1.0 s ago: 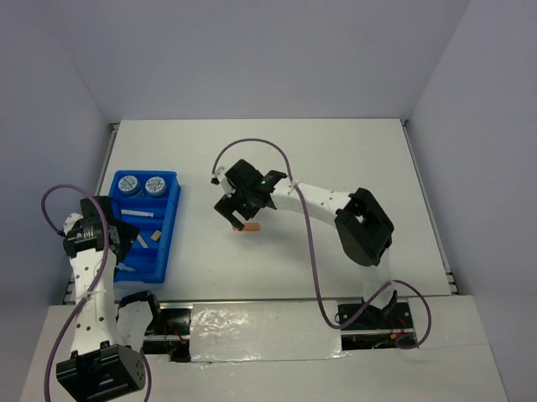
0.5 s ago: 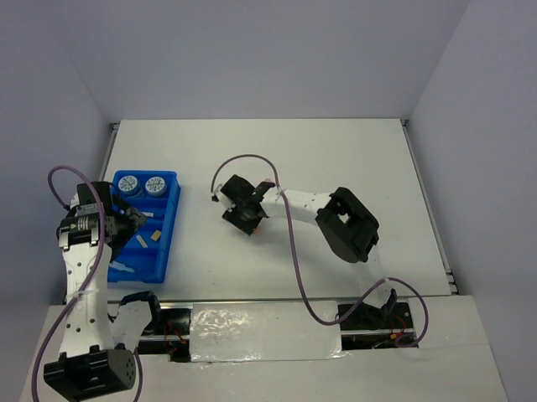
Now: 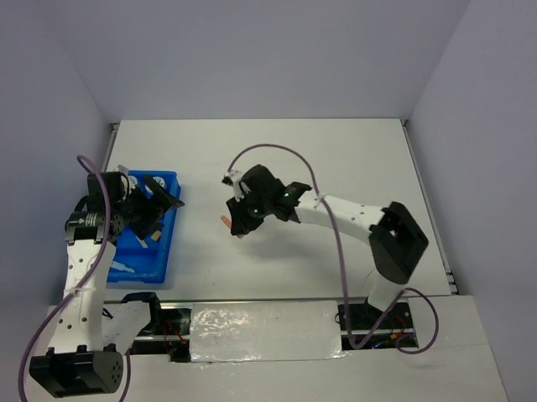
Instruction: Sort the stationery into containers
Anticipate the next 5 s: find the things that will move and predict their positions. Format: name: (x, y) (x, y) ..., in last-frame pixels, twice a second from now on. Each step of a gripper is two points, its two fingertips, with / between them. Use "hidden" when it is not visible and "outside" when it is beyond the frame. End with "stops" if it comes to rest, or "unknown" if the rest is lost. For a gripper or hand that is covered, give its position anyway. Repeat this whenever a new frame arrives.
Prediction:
orange highlighter: (232, 227) (209, 206) (202, 206) (190, 214) (136, 249) (129, 258) stops
pink highlighter: hidden hidden hidden hidden hidden hidden (275, 188) (275, 188) (276, 189) (227, 194) (205, 192)
robot's left gripper: (163, 223)/(182, 203) (185, 211)/(197, 189) (187, 208)/(197, 189) (192, 202)/(193, 201) (126, 245)/(127, 244) (116, 264)/(122, 253) (113, 266)/(129, 239) (138, 247)/(162, 227) (142, 229)/(165, 211) (186, 191)/(201, 173) (191, 189)/(199, 178)
robot's right gripper: (232, 232)/(237, 228) (207, 212)/(211, 209) (197, 208)/(202, 204) (194, 213)/(201, 208) (236, 200)/(258, 194) (242, 210)/(263, 202) (239, 194)/(260, 184) (268, 191)/(287, 181) (276, 193)/(281, 190) (214, 203)/(219, 200) (200, 194)/(206, 192)

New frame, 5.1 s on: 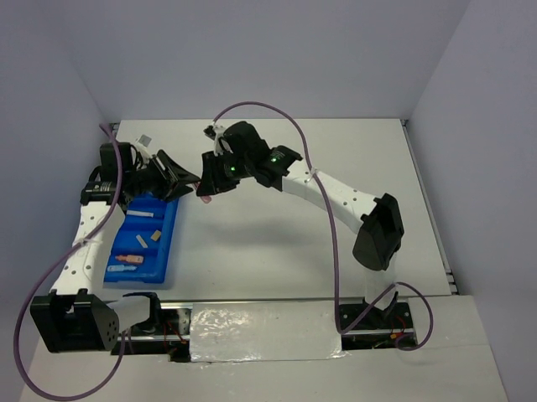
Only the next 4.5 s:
pink highlighter: (201, 191) (178, 209) (138, 247) (130, 264) hidden hidden hidden hidden hidden hidden
robot's left gripper: (192, 189)/(199, 178) (174, 204)/(174, 203) (112, 260)/(112, 260) (109, 273)/(124, 246) (154, 178)/(183, 168) (154, 205)/(187, 199) (124, 219)/(158, 214) (120, 214)/(155, 212) (119, 209)/(155, 207) (121, 207)/(157, 206)
robot's right gripper: (198, 193)/(204, 191) (202, 199)/(218, 194) (257, 188)/(275, 184) (258, 189)/(275, 184) (280, 179)/(307, 172) (386, 197)/(420, 196) (394, 228)/(428, 229) (394, 227)/(428, 229) (391, 222)/(424, 225) (388, 221)/(421, 224)

